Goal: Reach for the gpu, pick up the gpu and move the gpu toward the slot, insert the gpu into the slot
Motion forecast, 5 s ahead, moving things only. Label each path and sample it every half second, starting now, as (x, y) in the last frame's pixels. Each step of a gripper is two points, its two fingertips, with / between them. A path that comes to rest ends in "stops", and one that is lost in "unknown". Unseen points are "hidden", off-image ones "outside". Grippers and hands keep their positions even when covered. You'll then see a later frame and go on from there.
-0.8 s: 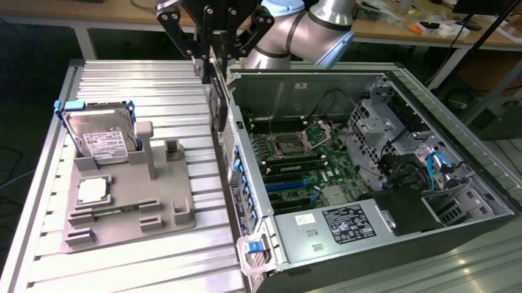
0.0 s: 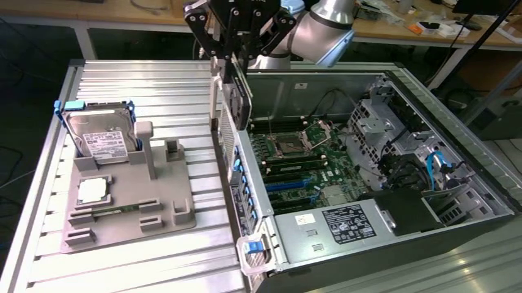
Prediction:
graphics card: (237, 91) (243, 91) (249, 90) (255, 90) (262, 90) (271, 89) (282, 89) (294, 88) (306, 88) (316, 87) (326, 86)
gripper: (240, 77)/(228, 78) (245, 77)/(232, 77) (249, 77)/(236, 77) (258, 77)/(246, 77) (266, 78)/(254, 78) (274, 79)/(263, 79) (285, 79)/(275, 79) (298, 79)/(287, 79) (308, 79)/(298, 79) (318, 79)/(308, 79) (328, 79)/(319, 79)

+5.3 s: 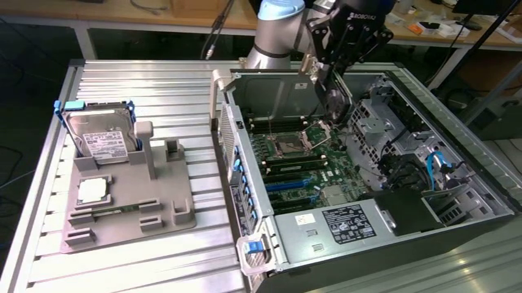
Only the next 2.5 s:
graphics card: (332, 86) (340, 86) stops
gripper: (334, 79)/(325, 79) (343, 79)/(334, 79) stops

